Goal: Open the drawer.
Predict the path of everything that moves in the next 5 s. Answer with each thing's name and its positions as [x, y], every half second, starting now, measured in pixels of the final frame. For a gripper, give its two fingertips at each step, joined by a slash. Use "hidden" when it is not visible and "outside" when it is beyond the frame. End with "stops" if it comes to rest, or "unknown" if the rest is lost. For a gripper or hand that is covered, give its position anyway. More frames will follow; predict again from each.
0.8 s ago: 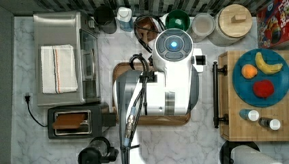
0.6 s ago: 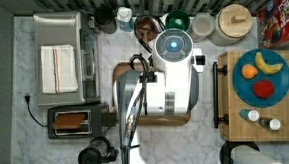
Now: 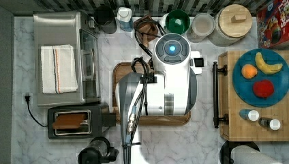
gripper: [177, 83]/[160, 68] [188, 86]/[167, 79] [214, 82]/[192, 79] [233, 89]/[211, 85] [235, 75]/[213, 72] [230, 80]/[209, 79] [224, 90]/[204, 90] [223, 89]/[203, 89] [220, 98]/[201, 96] stops

